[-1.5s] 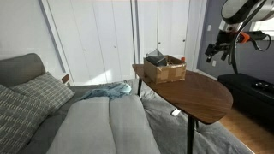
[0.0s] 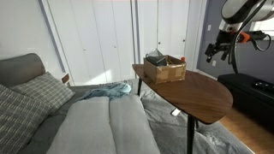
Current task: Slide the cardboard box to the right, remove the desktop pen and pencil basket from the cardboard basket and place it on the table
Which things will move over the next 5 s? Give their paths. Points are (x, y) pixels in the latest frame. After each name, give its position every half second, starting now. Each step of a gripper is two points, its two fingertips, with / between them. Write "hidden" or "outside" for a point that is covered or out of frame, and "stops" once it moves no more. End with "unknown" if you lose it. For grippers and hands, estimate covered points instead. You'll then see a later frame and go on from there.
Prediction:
gripper: (222, 60)/(208, 62) (214, 52)/(200, 53) (201, 53)/(189, 52) (199, 58)/(186, 57) (189, 59)/(176, 58) (183, 63)/(169, 59) (179, 65)/(165, 60) (189, 69)/(173, 64) (198, 64)/(181, 61) (194, 63)/(178, 59) (191, 67)/(176, 62)

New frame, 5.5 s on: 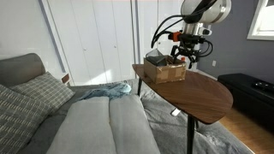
cardboard box: (164, 69) (167, 72) (171, 75) (179, 80) (186, 85) (195, 89) (199, 91) stops
black mesh pen basket: (156, 59) (158, 60) (162, 62) (168, 66) (174, 69) (182, 72) (187, 74) (190, 74) stops
gripper: (189, 68)/(175, 64) (186, 75)/(171, 72) (197, 78)/(179, 77) (211, 80)/(189, 82) (226, 85)/(201, 88) (242, 93)/(214, 97) (254, 95)/(223, 100) (249, 85)/(220, 86) (240, 65)/(213, 62) (222, 54)/(204, 46) (215, 61)/(198, 54)

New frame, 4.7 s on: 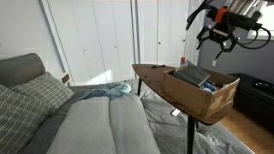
black mesh pen basket: (192, 74) (192, 74) (192, 74) (192, 74) (192, 74) (192, 74) (192, 74) (192, 74) (193, 70) (191, 61) (181, 52)
gripper: (216, 58)/(198, 50) (214, 61)/(197, 54) (222, 50)/(202, 45) (223, 42)/(201, 43) (202, 54)/(182, 56) (200, 59)/(180, 62) (199, 66)/(181, 70) (202, 71)/(194, 74) (200, 71)/(199, 71) (202, 54)/(201, 54) (197, 36)/(196, 36)

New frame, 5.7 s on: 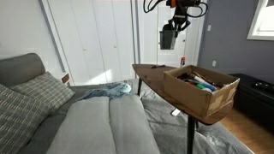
black mesh pen basket: (167, 40) (166, 42) (161, 51) (153, 51) (146, 52) (145, 56) (147, 55) (146, 55) (145, 56) (144, 59) (143, 62)
gripper: (176, 38)/(175, 38) (174, 39)/(173, 39) (169, 47)/(168, 47) (159, 46)/(159, 46) (150, 48)/(149, 48) (151, 54)/(150, 54) (152, 51)/(152, 50) (154, 52)/(153, 52) (150, 52)/(149, 52) (148, 54)/(148, 54) (148, 57)/(147, 57)

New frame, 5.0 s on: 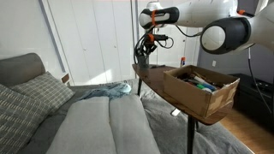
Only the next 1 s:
gripper: (148, 57)/(147, 57) (149, 55)/(146, 55) (153, 31)/(145, 30)

